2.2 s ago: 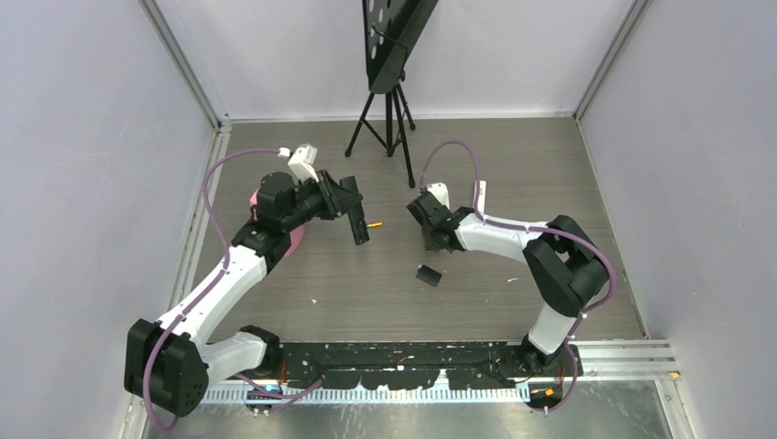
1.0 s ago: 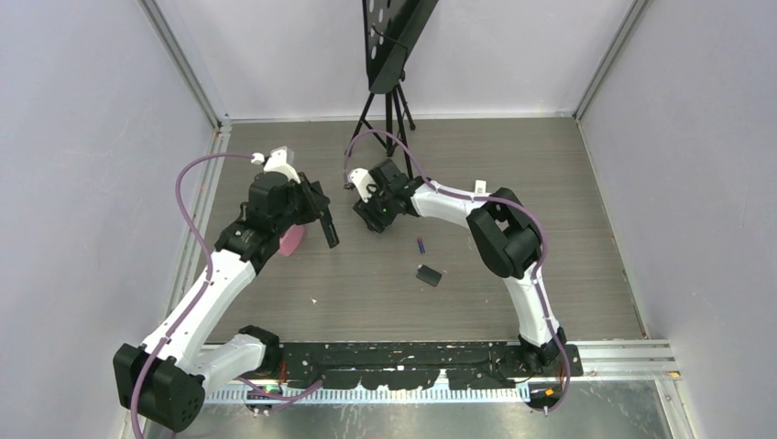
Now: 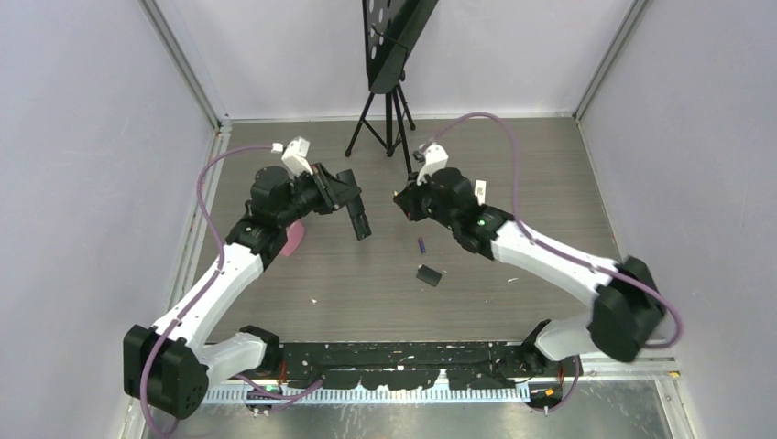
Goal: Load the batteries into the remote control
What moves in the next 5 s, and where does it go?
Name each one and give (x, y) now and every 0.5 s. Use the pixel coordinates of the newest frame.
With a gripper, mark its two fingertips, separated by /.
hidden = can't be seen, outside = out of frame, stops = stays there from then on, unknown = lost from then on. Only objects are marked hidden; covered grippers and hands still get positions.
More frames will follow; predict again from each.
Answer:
black remote control: (354, 204) (369, 194) stops
orange battery: (396, 194) (379, 207) (380, 206) (381, 208) (381, 209) (379, 214) (377, 219) hidden hidden hidden hidden
robot's left gripper: (355, 189)/(359, 188) (370, 178)/(371, 176) (371, 177)/(372, 174) (371, 176)/(372, 174) (371, 176)/(372, 174) (373, 179)/(374, 177) (374, 184)/(375, 182) (375, 187)/(376, 184) (375, 185)/(376, 182) stops
robot's right gripper: (397, 199)/(398, 199) (376, 203)/(376, 203) (382, 204)/(382, 204) (384, 205)/(385, 205) (383, 209)/(384, 208) (381, 216)/(382, 216) (375, 220)/(376, 220) (373, 223)/(378, 221) (369, 221)/(379, 217) (367, 216)/(382, 211) (366, 213)/(384, 208)

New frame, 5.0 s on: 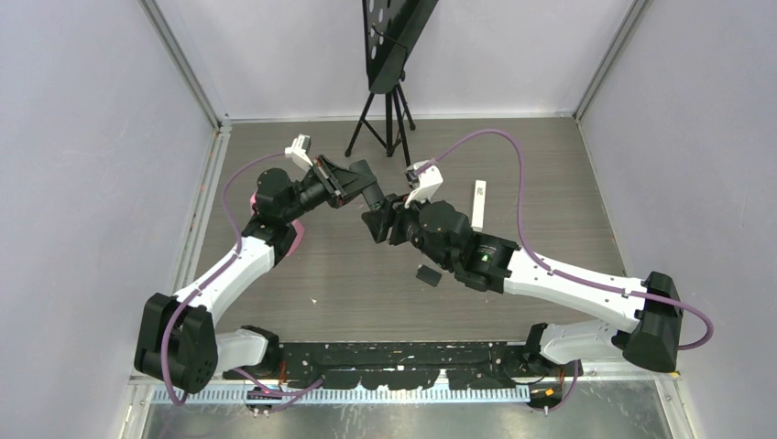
robot's right gripper: (366, 213)/(384, 208) (370, 209)/(387, 204) (376, 205)/(393, 202) (380, 204)/(391, 201) (380, 204)/(389, 201) (378, 203)/(389, 199) (383, 199)/(386, 198) (379, 204)/(382, 203) (383, 213)/(386, 212) (381, 216)/(384, 215) (377, 213)/(380, 212)

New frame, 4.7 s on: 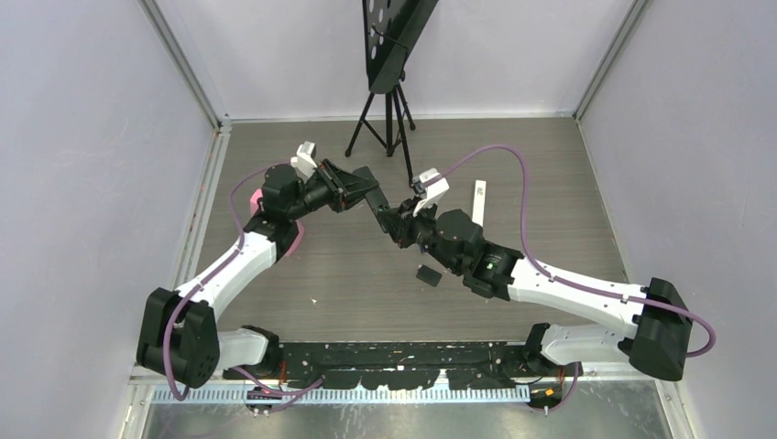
black remote control: (378, 200) (377, 198) (377, 195) (376, 192) (376, 190) (376, 188) (376, 187) (375, 186) (374, 180) stops
robot's left gripper: (375, 183)/(376, 180) (374, 183)/(375, 179) (375, 181)/(375, 178) (375, 180)/(375, 177) (374, 179)/(375, 176) (374, 179)/(375, 176) (374, 176)/(374, 174) (373, 172)/(373, 170) (371, 166)/(371, 165) stops
robot's right gripper: (380, 216)/(383, 215) (376, 213)/(381, 211) (372, 213)/(387, 208) (373, 207)/(394, 203) (377, 203)/(398, 200) (378, 206)/(400, 200) (383, 203)/(405, 198) (393, 196)/(418, 193) (395, 191)/(411, 203) (395, 188)/(401, 196) (394, 188)/(401, 197)

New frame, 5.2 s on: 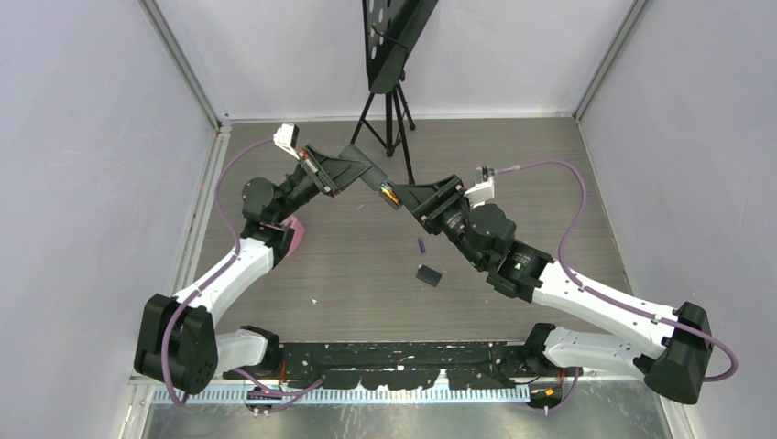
robot's right gripper: (395, 187)/(404, 198) (384, 184)/(396, 196) (375, 185)/(387, 195) (374, 188)/(383, 195) (375, 189)/(381, 193) (374, 186)/(379, 189) (377, 192)/(379, 193) (374, 194)/(384, 198) (386, 187)/(391, 191) (385, 189)/(387, 190) (380, 194)/(382, 194)

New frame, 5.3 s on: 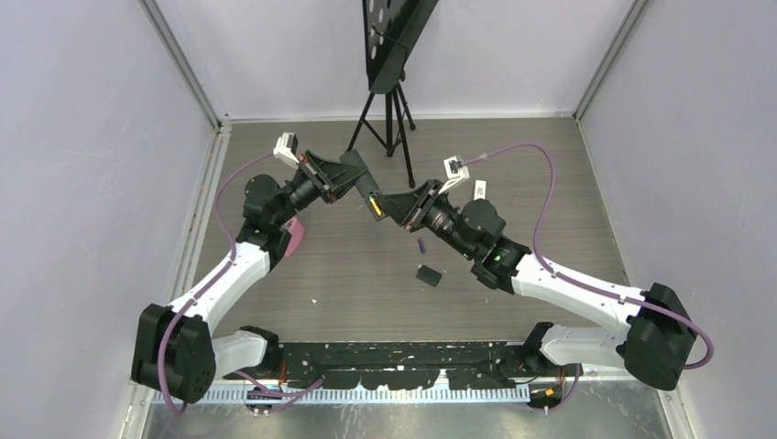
black remote control: (365, 186) (363, 188) (362, 204) (358, 223) (358, 230) (366, 235) (375, 237) (378, 233) (379, 230) (380, 225) (383, 218)
orange battery: (375, 206) (370, 210) (367, 227) (360, 246) (359, 252) (366, 256) (375, 256) (379, 251) (381, 248) (383, 243) (386, 234)
blue-purple battery: (421, 245) (421, 245) (421, 245) (421, 245) (421, 245) (421, 246) (410, 244) (394, 247) (390, 250) hidden hidden
robot's left gripper: (367, 168)/(366, 166) (366, 170)/(366, 168) (364, 187)/(366, 186) (361, 212)/(363, 211) (362, 214)/(365, 214) (369, 222)/(371, 221) (379, 226)/(381, 224) (382, 218)/(384, 216) (383, 216)/(385, 214) (384, 216)/(385, 213) (386, 206)/(387, 203)
robot's right gripper: (377, 200)/(380, 200) (377, 208)/(386, 207) (400, 213)/(419, 213) (417, 237)/(433, 238) (415, 243)/(426, 242) (421, 246)/(424, 246) (406, 233)/(409, 234) (389, 248)/(392, 248) (387, 252)/(391, 252) (384, 251)/(393, 251) (384, 233)/(407, 238)

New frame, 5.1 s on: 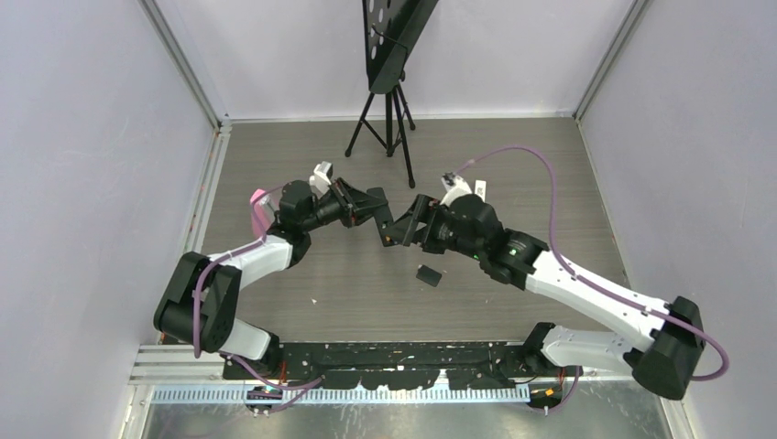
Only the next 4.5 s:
black remote control: (384, 217) (381, 202) (378, 195) stops
orange battery: (386, 233) (386, 217) (384, 209) stops
robot's left gripper: (386, 203)/(386, 200) (381, 185)/(380, 181) stops
robot's right gripper: (386, 230)/(408, 236) (402, 214)/(415, 226) (399, 207)/(408, 218) (394, 211)/(402, 221) (394, 211)/(403, 222) (398, 211)/(407, 223) (395, 211)/(404, 221) (386, 211)/(392, 219) (386, 208)/(390, 215) (384, 207)/(386, 211)

